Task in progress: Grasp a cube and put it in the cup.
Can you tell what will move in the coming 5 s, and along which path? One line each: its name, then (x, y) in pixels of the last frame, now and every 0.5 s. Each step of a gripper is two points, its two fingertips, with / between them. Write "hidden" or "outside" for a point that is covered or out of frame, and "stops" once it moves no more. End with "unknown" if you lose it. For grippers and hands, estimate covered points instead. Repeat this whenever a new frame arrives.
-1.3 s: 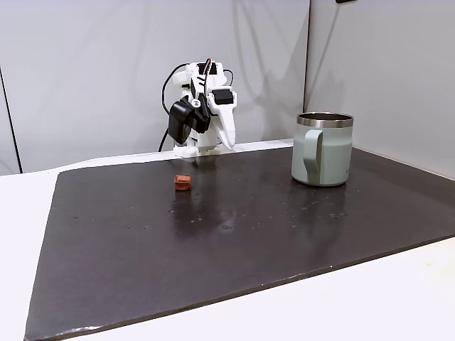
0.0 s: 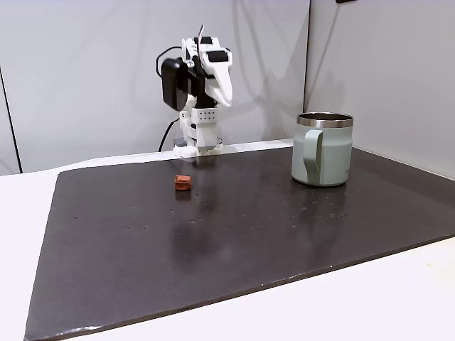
small red-orange cube: (183, 183) (183, 183) (183, 183) (183, 183) (183, 183) (183, 183) (183, 183) (183, 183) (182, 181) (180, 179) (182, 162)
gripper: (228, 107)/(228, 107) (205, 79)/(205, 79) (193, 104)/(193, 104) (193, 125)/(193, 125) (192, 128)/(193, 126) (189, 140)/(193, 141) (184, 164)/(187, 172) (181, 178)/(183, 189) (181, 186)/(184, 197) (181, 186)/(182, 190) (182, 172)/(183, 175)

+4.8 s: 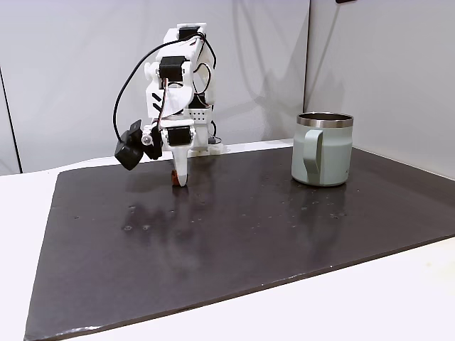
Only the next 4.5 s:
small red-orange cube: (179, 178) (188, 136) (197, 92) (208, 80) (249, 67) (282, 78) (314, 89) (334, 96) hidden hidden
gripper: (180, 185)/(181, 188) (191, 142)/(192, 142) (197, 102)/(199, 99) (210, 91)/(213, 86) (251, 78)/(255, 74) (290, 87)/(295, 83) (320, 102)/(328, 100) (330, 104)/(337, 102) (327, 104)/(350, 98) (325, 105)/(351, 99)

